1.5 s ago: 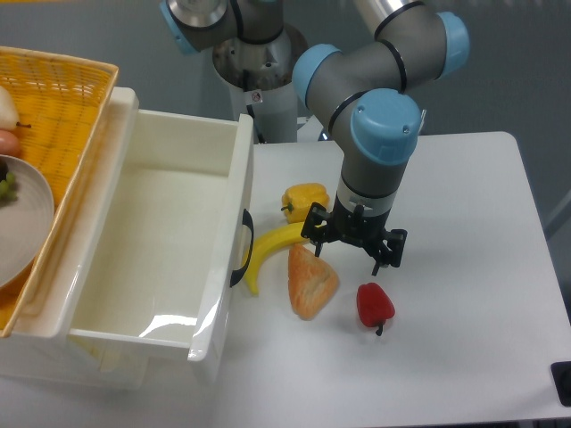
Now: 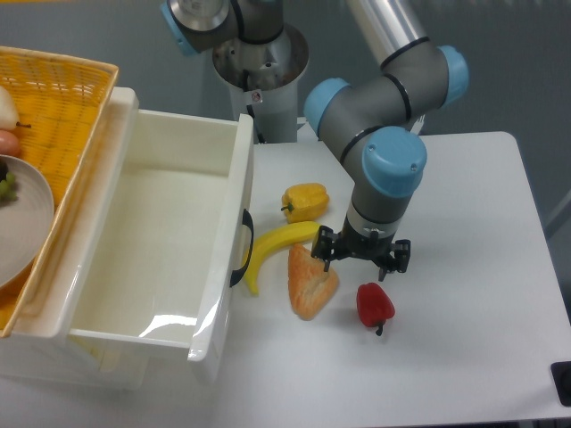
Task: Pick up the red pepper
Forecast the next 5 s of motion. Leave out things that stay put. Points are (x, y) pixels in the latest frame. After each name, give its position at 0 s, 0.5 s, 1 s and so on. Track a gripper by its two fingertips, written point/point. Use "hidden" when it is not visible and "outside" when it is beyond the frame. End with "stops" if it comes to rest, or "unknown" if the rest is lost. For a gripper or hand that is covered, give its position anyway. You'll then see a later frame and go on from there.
gripper: (378, 276)/(327, 268) (401, 286)/(351, 281) (405, 291)/(356, 286) (406, 300)/(358, 298) (405, 304)/(359, 305) (404, 306)/(358, 306) (403, 307)/(357, 307) (403, 308)/(357, 308) (396, 312)/(358, 312) (390, 313)/(362, 313) (391, 316)/(364, 312)

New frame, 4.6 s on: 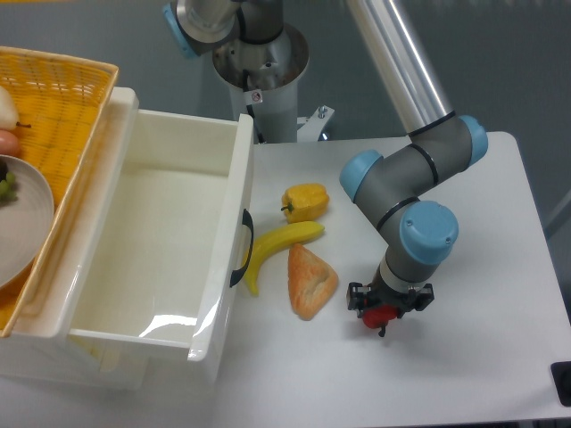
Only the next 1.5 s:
red pepper: (378, 308) (378, 306) (359, 297) (321, 285)
gripper: (390, 313)/(363, 313) (391, 316)/(363, 309) (378, 311)/(352, 296) (338, 302)/(313, 283)

